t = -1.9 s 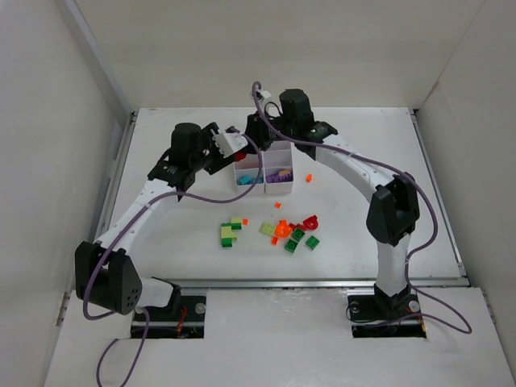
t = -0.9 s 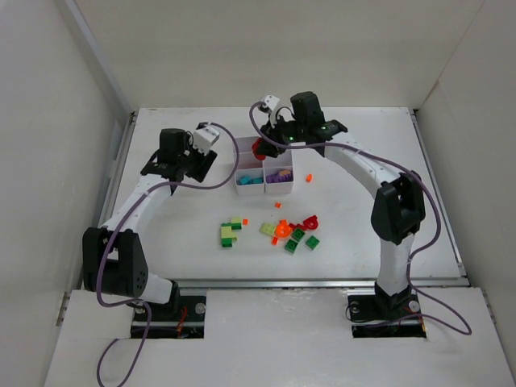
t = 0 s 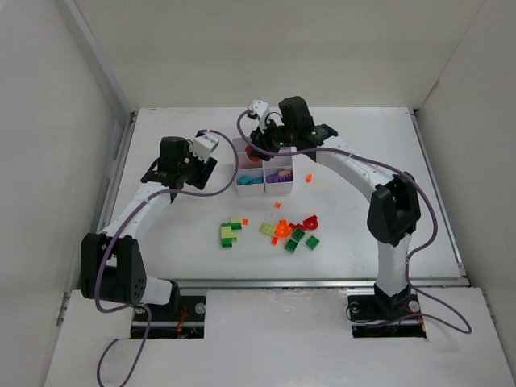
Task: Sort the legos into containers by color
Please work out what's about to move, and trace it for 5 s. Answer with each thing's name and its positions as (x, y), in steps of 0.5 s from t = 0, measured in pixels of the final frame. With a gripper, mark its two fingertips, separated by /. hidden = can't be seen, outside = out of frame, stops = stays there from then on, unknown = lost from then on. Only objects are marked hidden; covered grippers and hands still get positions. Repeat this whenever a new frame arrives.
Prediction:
large rounded red lego: (252, 153) (252, 152) (286, 137) (308, 128) (313, 132) (312, 148) (305, 152) (270, 152) (254, 154) (245, 163) (248, 165)
robot's left gripper: (193, 166)/(207, 176) (193, 167)/(207, 177) (192, 169)/(206, 178) (192, 169)/(206, 178) (191, 169)/(205, 179) (189, 175)/(203, 184) (189, 178)/(203, 187) (188, 177)/(203, 186) (188, 184)/(202, 192) stops
robot's right gripper: (249, 154)/(253, 146) (249, 153)/(253, 146) (264, 144)/(269, 138) (308, 121)/(316, 116) (308, 131)/(317, 126) (309, 150)/(317, 146) (300, 153)/(307, 148) (266, 153)/(271, 144) (246, 162)/(248, 153) (243, 164)/(245, 149) (244, 165)/(249, 138)

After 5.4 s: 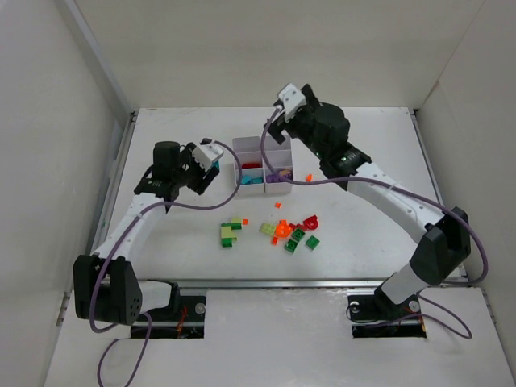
teal lego: (214, 165) hidden hidden hidden (248, 162) (255, 161) (253, 162) (248, 166) (247, 167) (248, 169) (256, 162)
small red lego: hidden hidden hidden hidden (239, 167) (245, 164) (244, 164) hidden (238, 168) (237, 169) (223, 172)
robot's left gripper: (200, 165)/(212, 178) (226, 160)/(232, 178) (224, 152)/(232, 169) (220, 150)/(228, 166) (218, 148)/(233, 176) (234, 157)/(234, 186) (245, 167)/(241, 192) (246, 159)/(245, 179) (245, 163)/(245, 175) (243, 170)/(241, 179) (228, 174)/(228, 182)
robot's right gripper: (267, 119)/(291, 96) (236, 144)/(251, 121) (230, 156)/(242, 140) (228, 154)/(232, 148) (237, 163)/(239, 157) (256, 165)/(257, 155) (252, 170)/(252, 159) (246, 173)/(246, 162) (245, 172)/(245, 161) (245, 175)/(244, 164) (256, 167)/(256, 157)

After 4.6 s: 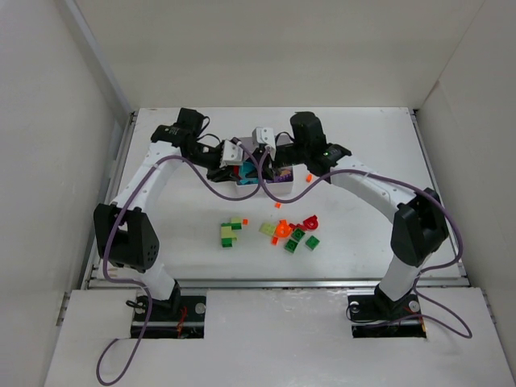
teal lego: (248, 169) (259, 159) (255, 165) (249, 173) (251, 175) stops
small red lego: (236, 170) (217, 172) (210, 169) (210, 165) hidden hidden hidden hidden (239, 163) stops
robot's left gripper: (243, 170)/(241, 179) (213, 175)/(214, 183) (211, 165)/(213, 172) (211, 162)/(214, 169) (233, 160)/(235, 167) (245, 159)/(249, 166) (243, 152)/(255, 170) (237, 144)/(254, 162) (178, 153)/(207, 160) (174, 170)/(203, 174) (173, 167)/(202, 172)
robot's right gripper: (245, 175)/(244, 164) (267, 159)/(268, 148) (250, 174)/(251, 164) (249, 180)/(250, 161) (252, 170)/(256, 146) (277, 157)/(287, 136) (286, 150)/(301, 132) (310, 137)/(336, 134) (309, 164)/(326, 166) (309, 169)/(321, 171) (309, 177)/(309, 177)

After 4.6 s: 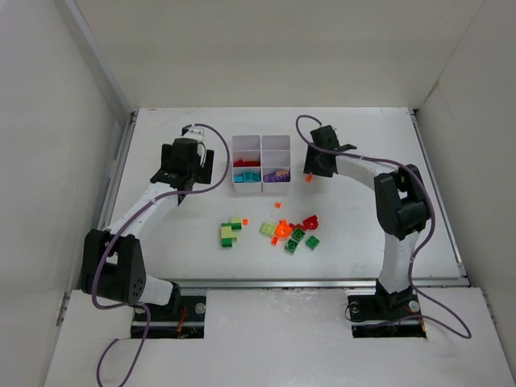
robot's right gripper: (307, 172)/(319, 174) (309, 177)/(310, 177) (281, 151)/(284, 150) (269, 160)/(281, 154) (267, 170)/(280, 160) (273, 208)/(279, 200) (272, 207)/(278, 199) (277, 205)/(277, 205) (269, 175)/(270, 173) (272, 155)/(274, 154) (268, 160)/(281, 153)

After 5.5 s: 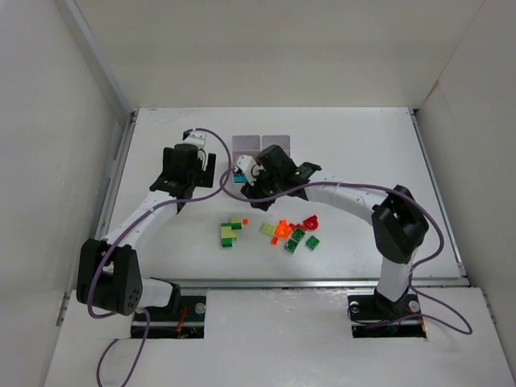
robot's left gripper: (176, 170)/(205, 174) (176, 171)/(206, 176) (169, 175)/(199, 179) (168, 176)/(198, 179) (169, 176)/(199, 179) (170, 176)/(200, 180) (171, 177)/(201, 182) (171, 177)/(201, 182) (175, 177)/(205, 182) (179, 180)/(208, 187) (180, 180)/(209, 187)
robot's right gripper: (252, 205)/(258, 194) (250, 226)/(254, 215) (241, 227)/(244, 218) (242, 223)/(243, 219) (256, 193)/(258, 190) (271, 157)/(274, 155) (272, 157)/(280, 154) (272, 160)/(287, 153) (273, 225)/(283, 215) (281, 232)/(287, 226) (282, 228)/(282, 228)

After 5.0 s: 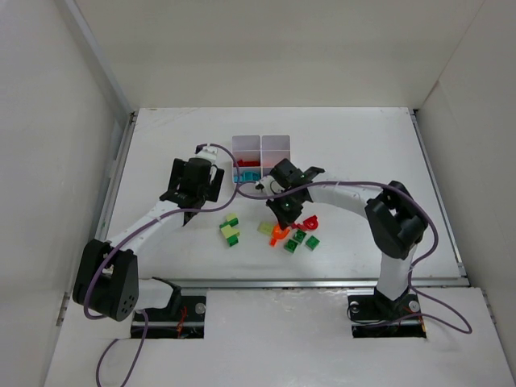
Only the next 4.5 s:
round orange lego: (281, 231) (281, 174) (275, 158) (274, 164) hidden (275, 164) stops
robot's right gripper: (282, 228)/(282, 228) (285, 170)/(285, 170) (282, 151)/(282, 151) (273, 155)/(287, 141) (272, 206)/(279, 192) (277, 226)/(283, 216) (280, 220)/(281, 217) (278, 145)/(282, 143) (273, 155)/(279, 152) (270, 162)/(283, 153)

